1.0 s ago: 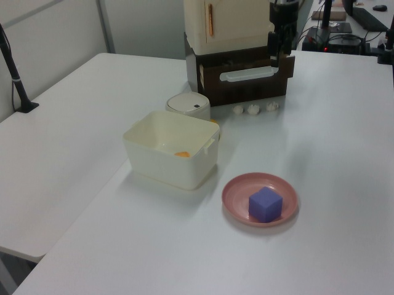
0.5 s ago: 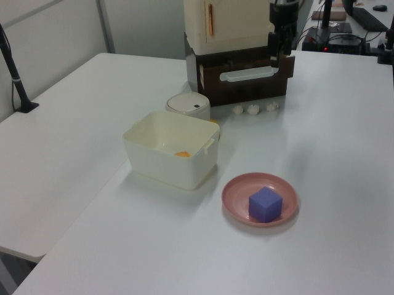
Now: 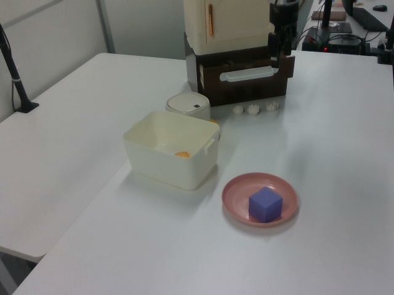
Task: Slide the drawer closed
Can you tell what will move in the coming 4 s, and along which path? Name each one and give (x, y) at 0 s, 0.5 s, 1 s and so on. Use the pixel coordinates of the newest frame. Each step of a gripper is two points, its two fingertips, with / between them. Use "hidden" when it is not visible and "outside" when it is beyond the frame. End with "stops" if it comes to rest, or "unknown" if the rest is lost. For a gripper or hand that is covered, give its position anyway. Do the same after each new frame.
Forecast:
dark brown drawer with white handle: (247, 71) (247, 71) (247, 71) (247, 71) (245, 67) (243, 61) stops
gripper: (287, 55)/(275, 67) (283, 63)/(279, 68) (281, 75)/(281, 76) (265, 87)/(265, 87) (254, 72)/(253, 72) (251, 68)/(250, 68) (268, 70)/(264, 72) (284, 62)/(277, 72) (285, 61)/(279, 73)

